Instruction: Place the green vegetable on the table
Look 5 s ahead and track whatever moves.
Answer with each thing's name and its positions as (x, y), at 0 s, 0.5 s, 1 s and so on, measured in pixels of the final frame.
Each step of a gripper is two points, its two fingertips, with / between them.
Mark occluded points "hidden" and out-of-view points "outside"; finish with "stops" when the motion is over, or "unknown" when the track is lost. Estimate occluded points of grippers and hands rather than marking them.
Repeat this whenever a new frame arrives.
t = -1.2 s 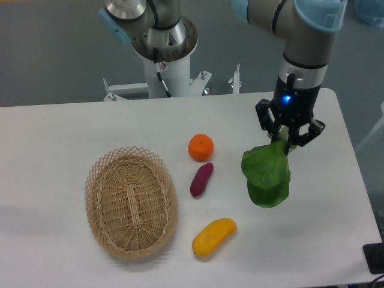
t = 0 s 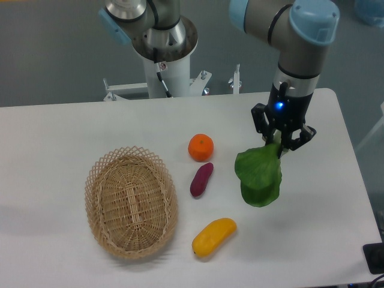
green bok choy: (260, 173) (263, 176) (266, 180) stops
gripper: (279, 155)/(266, 148) (286, 161)/(274, 154) (290, 167)/(281, 160) (288, 172)/(280, 164) (289, 168)/(282, 159) (292, 171)/(274, 151) (297, 173)/(274, 152) (305, 177)/(274, 159) (315, 143)/(278, 123) (346, 122)/(308, 102) (366, 108)/(332, 86)

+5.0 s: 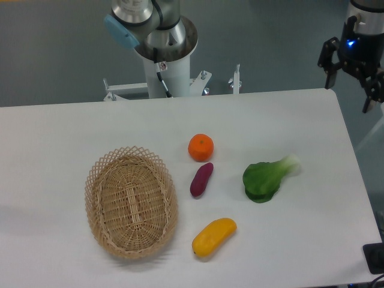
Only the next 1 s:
gripper: (366, 108)/(332, 86) (368, 112)/(334, 90) (368, 116)/(333, 95)

